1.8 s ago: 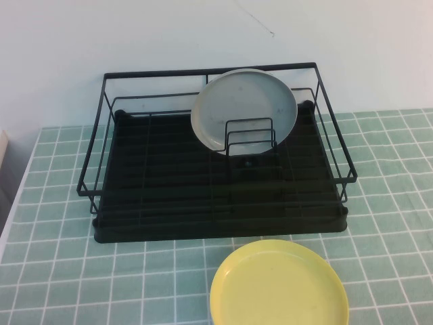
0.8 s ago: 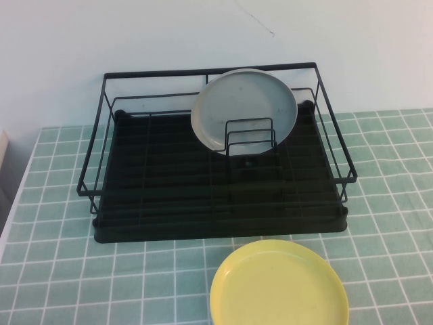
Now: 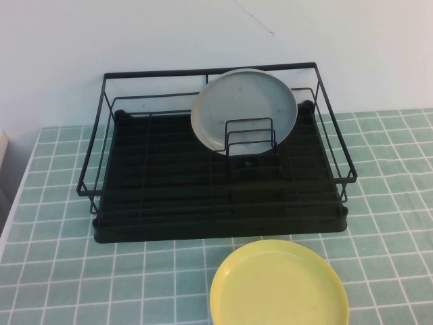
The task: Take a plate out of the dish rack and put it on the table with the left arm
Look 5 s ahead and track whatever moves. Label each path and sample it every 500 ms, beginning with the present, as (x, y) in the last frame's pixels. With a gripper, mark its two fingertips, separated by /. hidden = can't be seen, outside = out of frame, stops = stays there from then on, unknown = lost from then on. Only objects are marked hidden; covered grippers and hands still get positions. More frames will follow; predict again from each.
grey plate: (244, 112) (244, 112) (244, 112) (244, 112) (244, 112) (244, 112) (244, 112) (248, 108) (260, 44) (242, 59) (283, 194)
robot's left gripper: outside outside outside outside (96, 85)/(98, 85) (161, 69)/(187, 85) (198, 90)/(220, 105) (209, 98)/(212, 101) (207, 40)/(211, 42) (173, 49)/(176, 51) (213, 214)/(216, 214)

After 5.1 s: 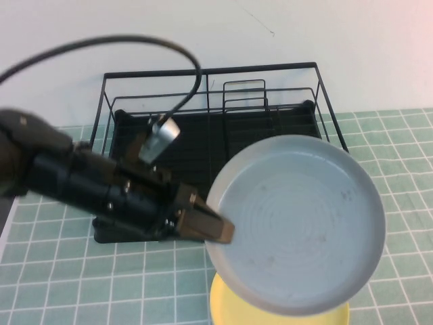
grey plate: (295, 225) (269, 258) (254, 282) (253, 284) (258, 286) (259, 288) (271, 291) (274, 293) (277, 295) stops
robot's left gripper: (223, 235)/(225, 234) (209, 278)/(213, 277) (203, 282)/(213, 279) (193, 277)/(209, 272) (199, 282)/(220, 272) (189, 265)/(207, 252) (222, 275)/(238, 266) (236, 252)/(244, 245) (212, 204)/(213, 204) (127, 169)/(127, 169) (17, 147)/(17, 147)

